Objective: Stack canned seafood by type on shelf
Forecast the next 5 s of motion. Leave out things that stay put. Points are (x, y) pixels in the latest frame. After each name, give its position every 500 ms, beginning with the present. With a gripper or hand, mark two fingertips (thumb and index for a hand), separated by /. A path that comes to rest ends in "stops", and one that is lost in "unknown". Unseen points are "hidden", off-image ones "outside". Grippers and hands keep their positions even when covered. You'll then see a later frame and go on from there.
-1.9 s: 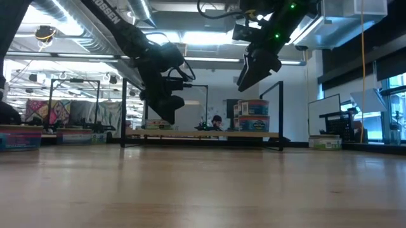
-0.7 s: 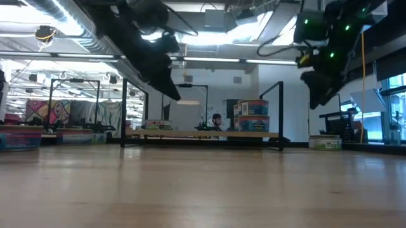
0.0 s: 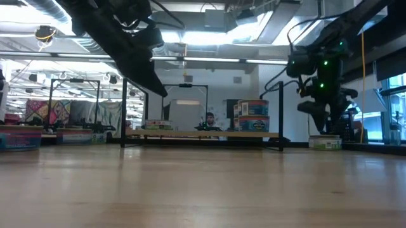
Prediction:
green-labeled seafood can: (328, 144) (331, 144) (353, 146) (366, 147) (375, 148) (370, 149) (330, 149) (289, 149) (263, 149) (257, 149) (257, 148)
robot's left gripper: (164, 93)/(166, 94) (164, 94)/(165, 94) (164, 94)/(165, 94) (164, 93)/(166, 94) (164, 93)/(166, 94) (164, 93)/(166, 94) (165, 92)/(166, 91) (175, 90)/(173, 86) (215, 119)/(219, 117) (242, 117)/(247, 113) (246, 136)/(251, 136)
robot's right gripper: (319, 131)/(331, 124) (328, 140)/(339, 132) (352, 142)/(362, 135) (364, 141)/(372, 134) (376, 140)/(382, 133) (376, 142)/(377, 138) (340, 145)/(339, 145) (298, 152)/(294, 149) (253, 145)/(250, 143) (277, 97)/(269, 100) (285, 108)/(273, 110)

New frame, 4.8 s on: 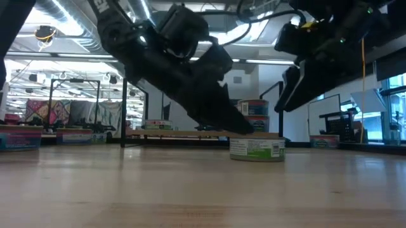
green-labeled seafood can: (257, 149) (257, 146) (257, 143) (255, 130) (251, 112) (247, 93) (212, 72) (181, 79) (175, 90) (169, 101) (164, 108)
robot's left gripper: (246, 129)/(251, 128) (244, 141)/(249, 138) (241, 142)/(247, 137) (242, 142)/(247, 136) (240, 135)/(247, 127) (192, 83)/(196, 77) (141, 78)/(140, 72) (129, 78)/(129, 69) (130, 79)/(131, 71) stops
robot's right gripper: (284, 110)/(275, 110) (291, 121)/(274, 120) (286, 135)/(265, 116) (274, 159)/(257, 132) (262, 149)/(254, 136) (253, 94)/(248, 85) (214, 71)/(215, 66) (181, 79)/(184, 75) (168, 96)/(171, 93) (166, 106)/(168, 102) (164, 106)/(169, 100)

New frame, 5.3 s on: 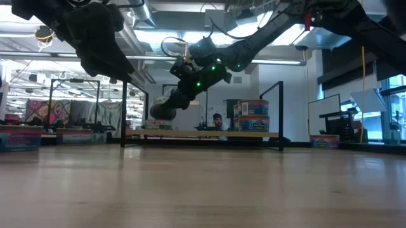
green-labeled seafood can: (163, 108) (159, 115) stops
blue and pink seafood can: hidden hidden hidden hidden hidden hidden hidden hidden (234, 144) (228, 144) (224, 144)
robot's left gripper: (131, 80)/(132, 71) (131, 80)/(132, 71) (139, 75)/(141, 68) (141, 99)/(140, 98) (144, 97)/(139, 101) (145, 99)/(142, 104) (146, 99)/(142, 104) (145, 101)/(140, 103) (142, 110)/(139, 110) (156, 105)/(155, 102) (195, 92)/(194, 83)
robot's right gripper: (162, 107)/(167, 100) (162, 106)/(167, 99) (184, 84)/(184, 80) (273, 87)/(263, 96) (393, 110)/(379, 104) outside outside (337, 141)/(350, 138) (264, 143)/(271, 138) (230, 127)/(233, 121) (275, 80)/(268, 85)

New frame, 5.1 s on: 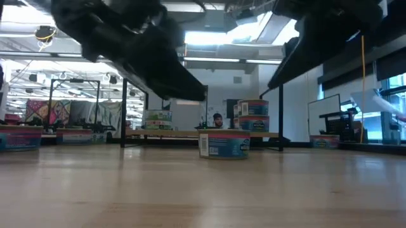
blue and pink seafood can: (224, 144) (224, 144) (221, 144) (221, 136) (220, 136) (220, 134) (219, 132) (213, 104) (206, 75) (208, 86) (212, 106)
human hand: outside outside outside (375, 140)/(370, 139) (374, 136)/(369, 133) (380, 135)/(377, 133) (385, 143)/(379, 143) (383, 123)/(378, 123) (380, 103)/(376, 103) outside outside
robot's left gripper: (205, 97)/(205, 90) (222, 116)/(220, 112) (222, 131)/(223, 128) (219, 135)/(221, 128) (219, 136)/(221, 128) (218, 137)/(220, 129) (215, 129)/(217, 119) (163, 104)/(160, 94) (143, 110)/(137, 104) (141, 116)/(139, 110) (146, 108)/(145, 99)
robot's right gripper: (276, 81)/(269, 86) (256, 91)/(251, 93) (246, 120)/(240, 114) (239, 130)/(231, 112) (235, 151)/(228, 126) (227, 151)/(222, 133) (230, 141)/(225, 125) (229, 101)/(227, 90) (206, 70)/(210, 62) (214, 86)/(219, 81) (213, 112)/(217, 105)

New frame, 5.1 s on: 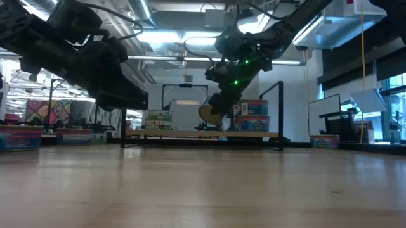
blue and pink seafood can: (213, 110) (212, 106) (210, 102) (214, 121) (217, 124) stops
robot's left gripper: (147, 106)/(147, 98) (149, 103)/(149, 95) (149, 103)/(149, 95) (149, 103)/(149, 95) (149, 103)/(149, 95) (149, 103)/(149, 95) (149, 103)/(149, 95) (147, 105)/(146, 98) (143, 110)/(140, 105) (49, 106)/(51, 109) (35, 115)/(32, 121)
robot's right gripper: (212, 113)/(217, 107) (215, 113)/(220, 105) (205, 106)/(208, 97) (217, 123)/(221, 114) (215, 130)/(219, 117) (205, 122)/(212, 110) (213, 122)/(220, 110) (186, 108)/(194, 98) (178, 132)/(183, 116) (172, 136)/(180, 123) (169, 132)/(177, 120)

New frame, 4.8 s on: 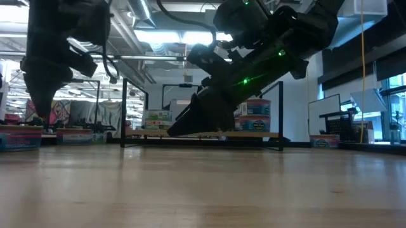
blue and pink seafood can: (18, 138) (24, 138) (68, 140) (152, 142) (157, 142) (157, 142) (159, 142) (160, 140) (162, 137) stops
human hand: outside outside outside outside outside (377, 103)/(370, 106) (368, 93)/(361, 96) outside outside outside outside
robot's left gripper: (40, 111)/(41, 116) (25, 124)/(18, 128) (79, 131)/(75, 132) (154, 137)/(152, 137) (157, 106)/(151, 103) (162, 115)/(151, 113) (160, 129)/(152, 129) (162, 132)/(157, 130) (162, 132)/(159, 127) stops
robot's right gripper: (169, 132)/(177, 120) (169, 132)/(177, 120) (187, 127)/(191, 113) (200, 131)/(202, 113) (196, 123)/(196, 105) (185, 117)/(184, 102) (173, 123)/(171, 105) (177, 144)/(172, 116) (180, 145)/(174, 118) (175, 151)/(169, 122) (178, 161)/(168, 131)

